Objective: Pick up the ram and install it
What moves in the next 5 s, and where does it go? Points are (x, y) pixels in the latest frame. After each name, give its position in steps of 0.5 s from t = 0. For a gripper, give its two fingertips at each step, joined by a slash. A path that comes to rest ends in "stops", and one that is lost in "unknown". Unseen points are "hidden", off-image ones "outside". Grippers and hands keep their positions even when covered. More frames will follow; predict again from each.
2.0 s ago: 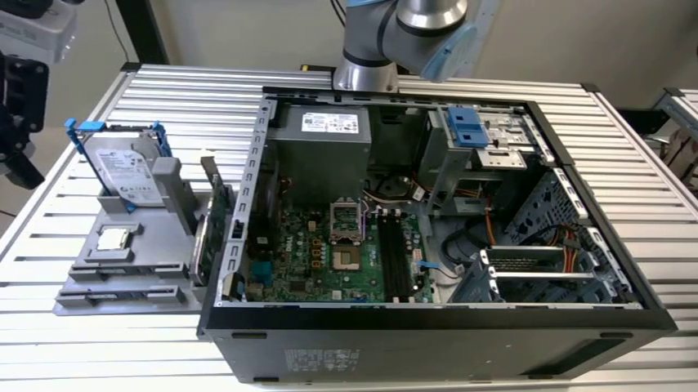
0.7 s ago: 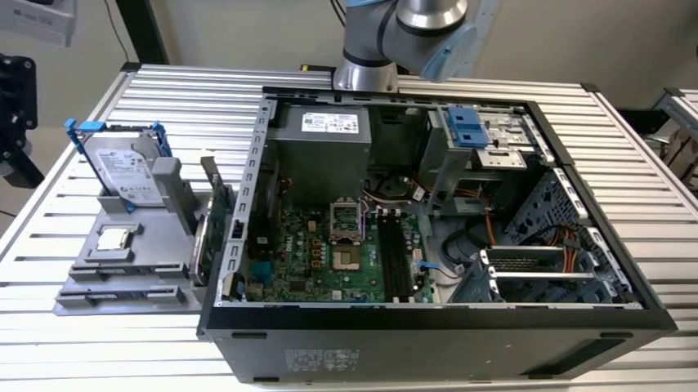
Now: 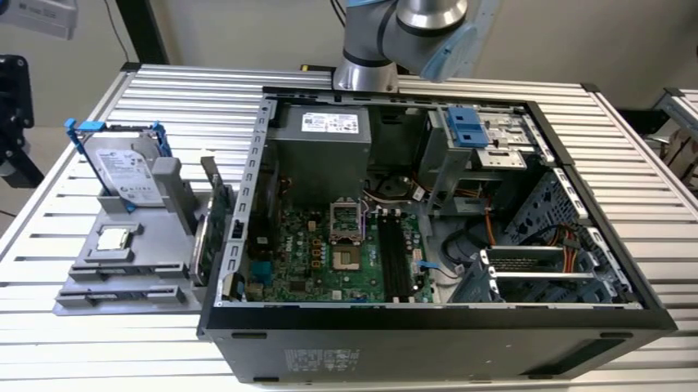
gripper: (28, 183)/(28, 183) (28, 183)/(28, 183) (28, 183)/(28, 183) (28, 183)/(28, 183) (41, 140)/outside (41, 140)/outside (41, 140)/outside (43, 143)/outside (48, 146)/(4, 218) (50, 150)/(8, 221) (51, 152)/(9, 222)

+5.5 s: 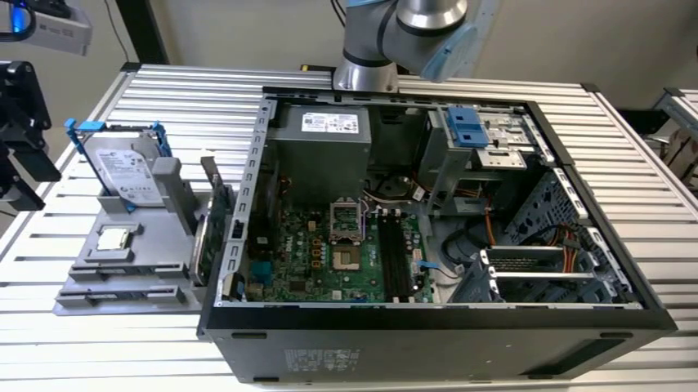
gripper: (52, 152)/(10, 223) (54, 155)/(12, 225) (56, 158)/(15, 228) (58, 161)/(18, 231) (60, 164)/(21, 234) (61, 167)/(22, 237) (63, 170)/(25, 240) (66, 174)/(29, 244) (68, 177)/(32, 246) (70, 179)/(33, 248) (72, 183)/(37, 252)

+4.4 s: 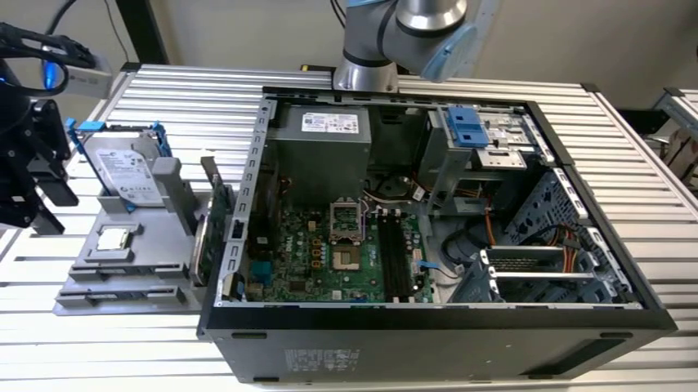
gripper: (69, 179)/(33, 248) (72, 182)/(36, 251) (75, 187)/(40, 256) (77, 190)/(43, 259) (79, 194)/(46, 262) (82, 197)/(49, 265) (84, 200)/(52, 268) (86, 204)/(55, 271) (88, 207)/(58, 273) (90, 209)/(60, 275) (92, 211)/(62, 277)

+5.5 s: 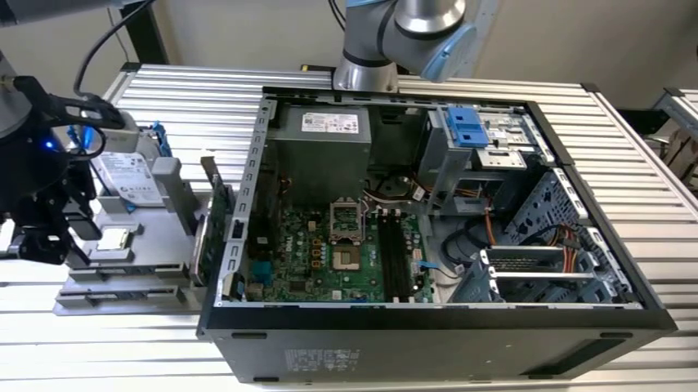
gripper: (93, 216)/(63, 282) (94, 221)/(64, 286) (96, 224)/(67, 289) (98, 228)/(68, 293) (99, 231)/(70, 296) (101, 235)/(73, 299) (103, 238)/(75, 301) (103, 240)/(76, 304) (103, 245)/(76, 309) (103, 250)/(76, 315) (105, 253)/(78, 318)

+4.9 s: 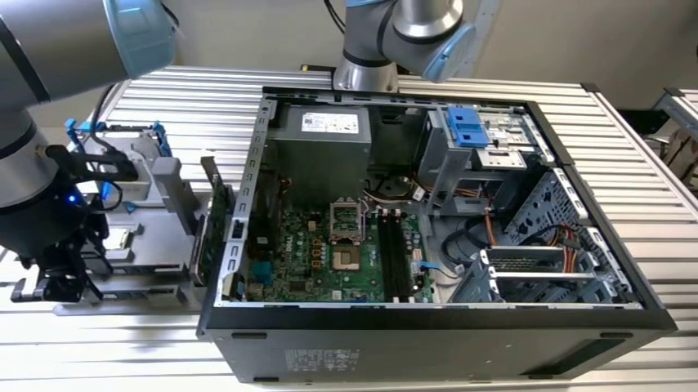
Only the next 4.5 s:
gripper: (104, 252)/(78, 317) (107, 255)/(81, 320) (108, 258)/(82, 322) (109, 261)/(84, 324) (109, 263)/(84, 327) stops

